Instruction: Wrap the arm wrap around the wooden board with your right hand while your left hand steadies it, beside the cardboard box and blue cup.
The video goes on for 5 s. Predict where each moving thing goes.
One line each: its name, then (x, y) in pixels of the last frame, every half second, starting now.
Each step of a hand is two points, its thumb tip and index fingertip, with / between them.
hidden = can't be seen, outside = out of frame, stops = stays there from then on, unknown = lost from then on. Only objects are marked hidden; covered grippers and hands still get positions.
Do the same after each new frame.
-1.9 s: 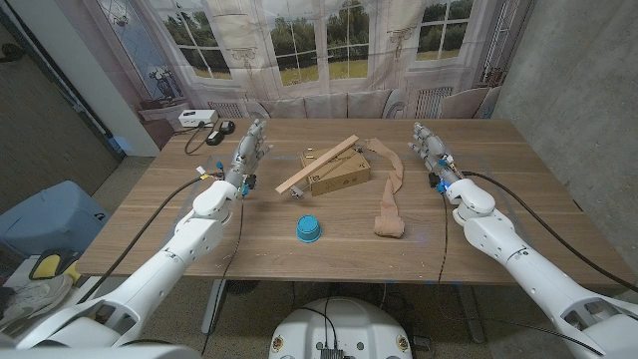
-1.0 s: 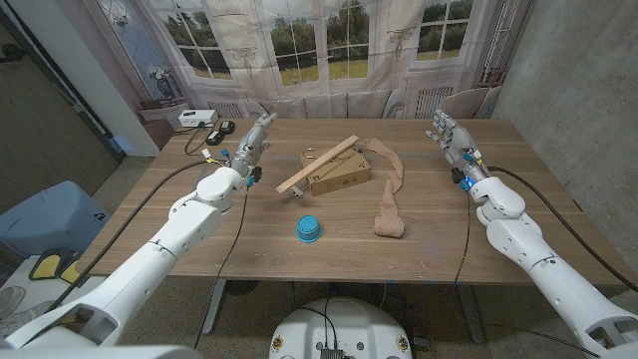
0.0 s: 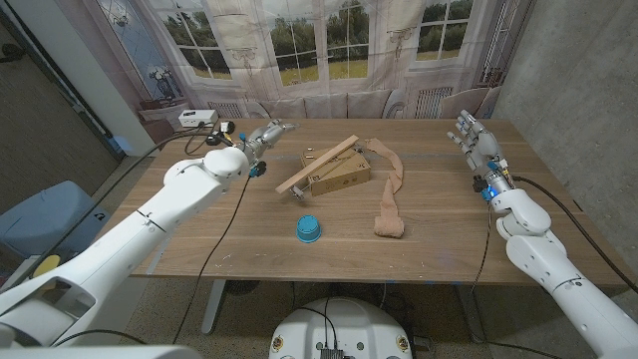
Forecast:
wooden board hanger with metal clips: (319, 165) (319, 165) (319, 165) (319, 165) (319, 165) (319, 165) (319, 165) (318, 165) (316, 165) (311, 162) (306, 157)
left robot hand: (274, 146)/(298, 126) (276, 151)/(301, 134) (278, 160)/(303, 144) (282, 168)/(312, 150) (286, 173)/(313, 160) (287, 176)/(314, 168) (288, 180)/(315, 176) (288, 182)/(314, 183) (287, 182)/(311, 188) (284, 182)/(305, 193) (283, 179)/(300, 192)
right robot hand: (448, 134)/(460, 114) (451, 137)/(465, 117) (455, 140)/(468, 120) (458, 144)/(472, 125) (460, 148)/(474, 129) (461, 148)/(475, 129) (463, 148)/(477, 130) stops

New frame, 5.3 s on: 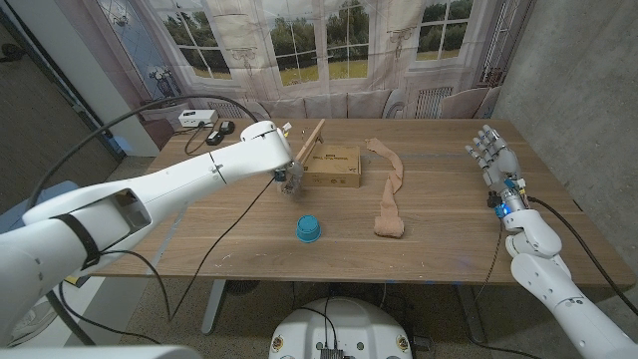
wooden board hanger with metal clips: (304, 155) (310, 143) (317, 131) (325, 124) (335, 119) (342, 118) (349, 115) (352, 115) stops
left robot hand: (283, 177)/(298, 190) (289, 164)/(303, 172) (294, 151)/(307, 153) (298, 143)/(312, 144) (301, 140)/(318, 143) (304, 138)/(323, 144) (307, 135)/(328, 142) (309, 135)/(330, 143) stops
right robot hand: (467, 148)/(481, 130) (469, 146)/(483, 128) (472, 145)/(485, 126) (473, 148)/(482, 128) (470, 151)/(475, 133) (454, 150)/(459, 140) (434, 164)/(441, 150) (416, 173)/(426, 158) (402, 180)/(413, 163) (392, 187)/(404, 168) (384, 195)/(396, 173)

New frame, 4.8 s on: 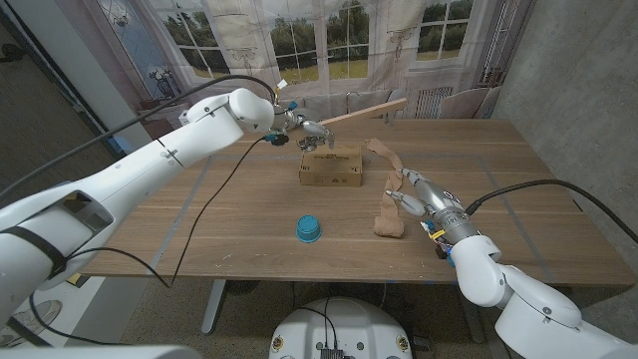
right robot hand: (387, 191)/(399, 171) (379, 201)/(391, 177) (377, 208)/(390, 181) (379, 213)/(390, 184) (380, 220)/(392, 191) (382, 228)/(391, 197) (385, 232)/(391, 202) (386, 234)/(391, 206) (386, 234)/(387, 211) stops

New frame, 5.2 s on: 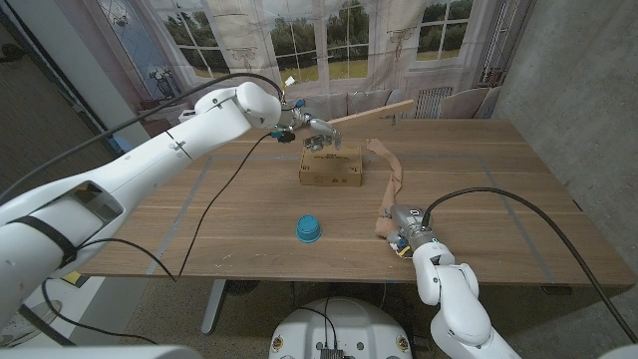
wooden board hanger with metal clips: (362, 118) (363, 119) (364, 120) (367, 123) (370, 121) (373, 120) (377, 124) (384, 128) (392, 131) (398, 134) (403, 136)
tan arm wrap: (390, 195) (392, 187) (397, 178) (402, 172) (409, 168) (417, 159) (432, 150) (449, 145) (459, 134) (464, 117) (463, 96)
left robot hand: (317, 138)/(338, 148) (318, 139)/(339, 149) (319, 140)/(341, 151) (321, 141)/(344, 152) (324, 140)/(347, 151) (329, 139)/(351, 150) (333, 139)/(355, 151) (338, 141)/(360, 154) (346, 143)/(367, 157) (352, 144)/(374, 159) (355, 146)/(378, 160)
right robot hand: (388, 236)/(385, 211) (389, 218)/(392, 195) (401, 202)/(404, 177) (410, 189)/(413, 162) (418, 179)/(422, 149) (426, 164)/(431, 133) (442, 147)/(447, 112) (462, 129)/(468, 88) (475, 112)/(483, 65) (481, 93)/(489, 41) (481, 68)/(490, 16)

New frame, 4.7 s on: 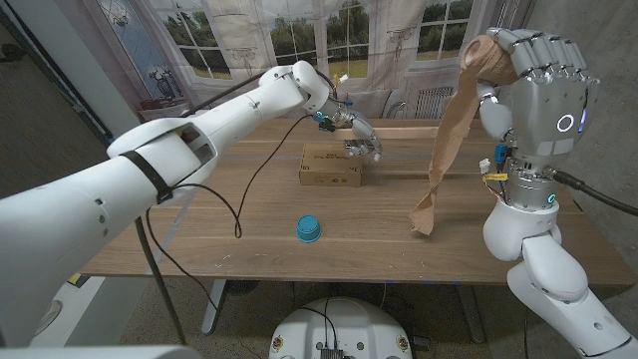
wooden board hanger with metal clips: (400, 135) (404, 137) (409, 140) (413, 142) stops
tan arm wrap: (465, 110) (462, 88) (454, 69) (447, 58) (448, 57) (455, 61) (476, 64) (497, 67) (494, 65) (485, 61) (477, 58)
left robot hand: (354, 145)/(377, 160) (356, 146)/(379, 161) (360, 148)/(382, 163) (362, 150)/(384, 165) (363, 151)/(385, 167) (363, 152)/(385, 169) (361, 151)/(383, 168) (359, 150)/(381, 167) (360, 149)/(382, 165) stops
right robot hand: (482, 84)/(489, 31) (480, 57)/(490, 6) (474, 35)/(486, 0) (467, 22)/(478, 0) (467, 16)/(481, 0) (477, 14)/(493, 0) (498, 19)/(518, 0) (520, 25)/(543, 0) (515, 21)/(540, 0) (503, 15)/(529, 0) (490, 9)/(518, 0)

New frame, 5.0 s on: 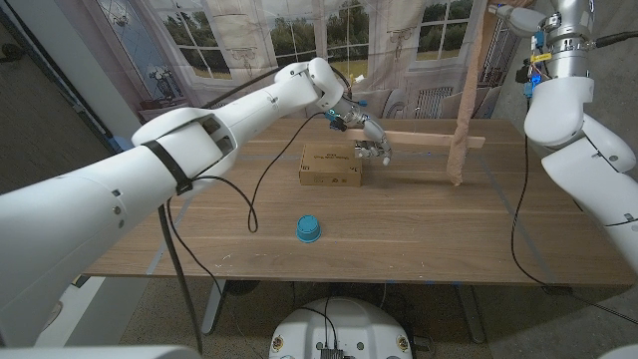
wooden board hanger with metal clips: (415, 141) (415, 138) (419, 136) (424, 136) (427, 133) (429, 124) (430, 115) (430, 109) (430, 105) stops
tan arm wrap: (477, 58) (469, 51) (469, 53) (478, 62) (488, 76) (486, 93) (482, 107) (479, 115) (474, 121) (471, 125) (469, 128)
left robot hand: (364, 147)/(386, 163) (365, 145)/(386, 161) (367, 144)/(389, 161) (370, 144)/(392, 161) (371, 143)/(393, 160) (372, 139)/(394, 155) (373, 134)/(395, 149) (374, 131)/(396, 145) (376, 129)/(398, 141) stops
right robot hand: (490, 9)/(518, 0) (480, 3)/(506, 0) (481, 7)/(507, 0) (498, 20)/(524, 0) (516, 43)/(541, 20) (524, 72)/(548, 53) (523, 100)/(545, 84) (510, 123)/(532, 109) (494, 143)/(514, 130) (484, 157)/(503, 143) (477, 166)/(495, 153)

